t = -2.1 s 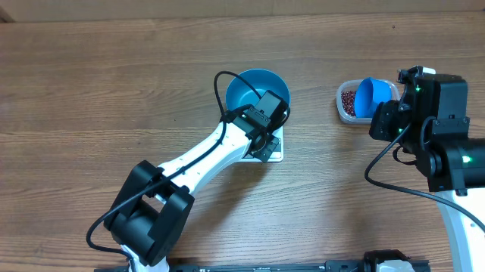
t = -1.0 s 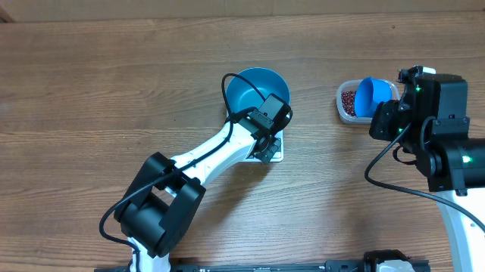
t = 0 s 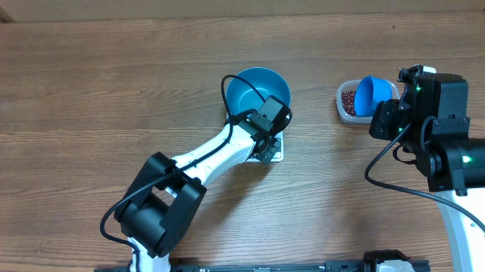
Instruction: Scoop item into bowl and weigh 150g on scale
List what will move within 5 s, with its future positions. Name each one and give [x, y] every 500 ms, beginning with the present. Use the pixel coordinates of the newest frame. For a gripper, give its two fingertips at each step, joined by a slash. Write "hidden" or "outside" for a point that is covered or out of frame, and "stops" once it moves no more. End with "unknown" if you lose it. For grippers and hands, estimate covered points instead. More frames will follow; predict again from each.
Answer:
blue measuring scoop: [374, 96] [374, 96] [374, 96] [374, 96] [374, 96] [374, 96] [373, 99] [373, 102] stops
robot's left gripper: [261, 146]/[261, 146] [260, 143]/[260, 143] [259, 145]/[260, 145] [259, 145]/[260, 146] [260, 146]/[260, 146] [268, 131]/[268, 131] [252, 139]/[252, 139] [230, 151]/[237, 154] [215, 144]/[252, 162] [215, 144]/[252, 162] [215, 139]/[254, 156]
robot's right gripper: [381, 110]/[381, 110] [381, 110]/[381, 110] [381, 110]/[381, 110] [381, 110]/[381, 110] [381, 110]/[381, 110] [381, 110]/[381, 110] [381, 113]/[381, 113] [380, 116]/[380, 116] [378, 116]/[378, 116] [378, 116]/[378, 116] [378, 120]/[378, 120]

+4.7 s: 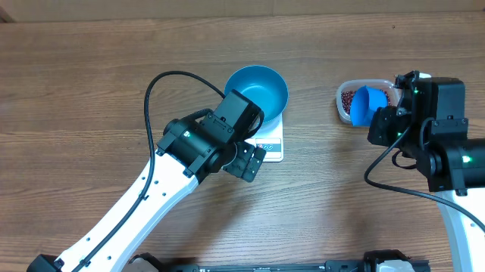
blue measuring scoop: [370, 106] [370, 105] [370, 103] [373, 99] [380, 89] [386, 80] [389, 86] [391, 96] [382, 99] stops
robot's left gripper: [216, 142]/[254, 160] [203, 132]/[243, 149] [201, 127]/[240, 149] stops
robot's right gripper: [378, 119]/[378, 119] [378, 121]/[378, 121] [378, 121]/[378, 121] [381, 108]/[381, 108] [390, 98]/[390, 98] [392, 77]/[392, 77] [387, 82]/[387, 82] [386, 87]/[386, 87] [375, 90]/[375, 90] [378, 87]/[378, 87] [369, 89]/[369, 89]

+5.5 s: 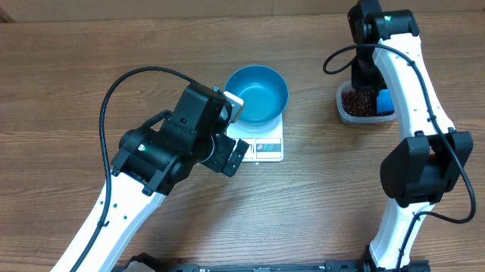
blue measuring scoop: [385, 97] [380, 99] [374, 100] [369, 101] [369, 100] [368, 99] [368, 99] [368, 100] [369, 100] [375, 100] [380, 98]
robot's right gripper: [380, 88]/[380, 88] [379, 87]/[379, 87] [368, 98]/[368, 98] [355, 100]/[355, 100] [352, 100]/[352, 100] [363, 97]/[363, 97] [376, 96]/[376, 96] [372, 98]/[372, 98] [384, 103]/[384, 103] [394, 104]/[394, 104] [405, 104]/[406, 104]

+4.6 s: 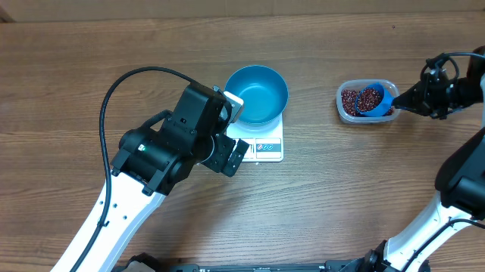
blue measuring scoop: [376, 100] [381, 98] [367, 91] [349, 83] [309, 72] [271, 66] [266, 70] [270, 76] [271, 79] stops
robot's right gripper: [395, 104]/[395, 105] [406, 104]/[406, 104] [404, 101]/[404, 101] [391, 95]/[391, 95] [335, 75]/[335, 75] [290, 72]/[290, 72] [285, 69]/[285, 69] [291, 78]/[291, 78] [282, 85]/[282, 85] [285, 83]/[285, 83] [287, 82]/[287, 82]

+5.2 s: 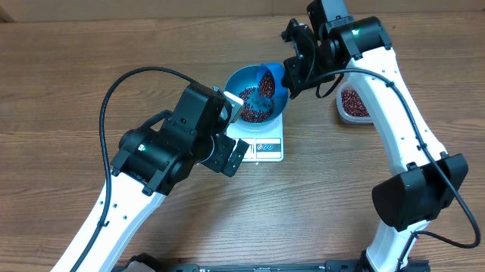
blue measuring scoop: [272, 81] [269, 85] [266, 82] [268, 84] [268, 84] [268, 86] [269, 87] [269, 83] [267, 82] [264, 82] [259, 77]
robot's right gripper: [286, 83]/[286, 83] [283, 86]/[283, 86] [281, 84]/[281, 84] [282, 85]/[282, 85] [281, 88]/[281, 88] [281, 84]/[281, 84] [280, 83]/[280, 83] [280, 85]/[280, 85] [280, 86]/[280, 86] [276, 84]/[276, 84] [271, 84]/[272, 84]

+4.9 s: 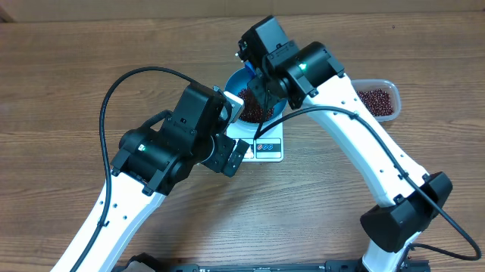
blue measuring scoop: [259, 77] [260, 77] [260, 77] [300, 58] [376, 57] [395, 79] [381, 92] [377, 96] [373, 98] [369, 101] [365, 103]
robot's right gripper: [271, 85]/[271, 85] [273, 83]/[273, 83] [273, 85]/[273, 85] [292, 73]/[292, 73] [403, 68]/[403, 68] [391, 95]/[391, 95] [378, 100]/[378, 100] [380, 101]/[380, 101] [371, 109]/[371, 109] [359, 110]/[359, 110] [344, 108]/[345, 108]

